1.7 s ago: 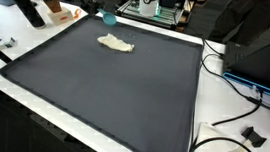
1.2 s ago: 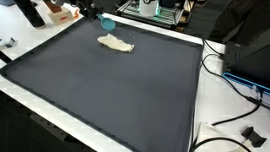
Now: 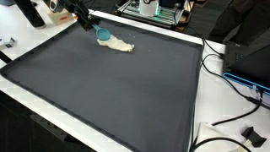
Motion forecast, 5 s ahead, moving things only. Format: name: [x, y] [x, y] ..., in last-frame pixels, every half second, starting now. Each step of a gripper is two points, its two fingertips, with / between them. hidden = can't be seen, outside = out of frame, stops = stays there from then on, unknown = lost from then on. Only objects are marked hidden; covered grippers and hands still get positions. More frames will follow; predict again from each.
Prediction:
teal measuring spoon: [101, 32] [102, 33] [102, 34] [102, 34] [102, 35] [103, 34] [104, 32] [106, 30] [106, 22] [103, 16] [102, 12]
gripper: [94, 28]/[95, 24] [94, 29]/[95, 24] [95, 30]/[96, 25] [96, 31]/[96, 26] [95, 31]/[96, 26] [96, 31]/[96, 26] [96, 30]/[96, 26] [99, 24]/[99, 20] [100, 14]/[101, 10] [95, 3]/[96, 2] outside

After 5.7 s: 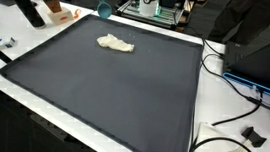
teal measuring spoon: [104, 8] [105, 10] [106, 11] [102, 12] [102, 15] [102, 15] hidden hidden hidden [88, 8] [87, 10]
gripper: outside outside outside/[103, 3] outside/[100, 7] [104, 4]/[101, 13] [102, 4]/[98, 13] [100, 3]/[96, 12] [98, 3]/[96, 13] [97, 3]/[96, 14] [95, 4]/[95, 15] [94, 4]/[95, 16]

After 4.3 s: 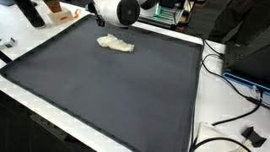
teal measuring spoon: [89, 8] [87, 9] [88, 12] [90, 16] [93, 21] [95, 24] [97, 27] [101, 27] [105, 26] [108, 26] [119, 30]
gripper: [96, 3]/[96, 14] [94, 4]/[95, 15] [95, 6]/[97, 17] [97, 9]/[100, 21] [98, 11]/[103, 22] [97, 12]/[104, 22] [97, 12]/[105, 21] [99, 11]/[108, 18] [102, 10]/[111, 14] [102, 9]/[112, 13] [111, 17]/[122, 18]

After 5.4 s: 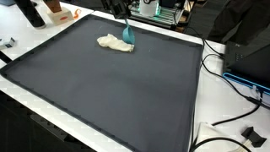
teal measuring spoon: [128, 33] [129, 32] [130, 32] [129, 32] [123, 32] [116, 33] [110, 33] [106, 33] [106, 32] [106, 29] [109, 26]
gripper: [119, 20]/[130, 17] [123, 21]/[132, 16] [122, 23]/[130, 16] [119, 26]/[125, 19] [115, 28]/[119, 21] [109, 27]/[112, 21] [104, 26]/[107, 19] [100, 26]/[103, 21] [100, 23]/[104, 20] [103, 18]/[108, 17] [105, 12]/[111, 13]

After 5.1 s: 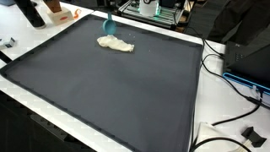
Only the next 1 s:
teal measuring spoon: [109, 24] [112, 19] [114, 16]
gripper: [105, 10]/[112, 12] [107, 2]/[115, 5] outside/[116, 1]

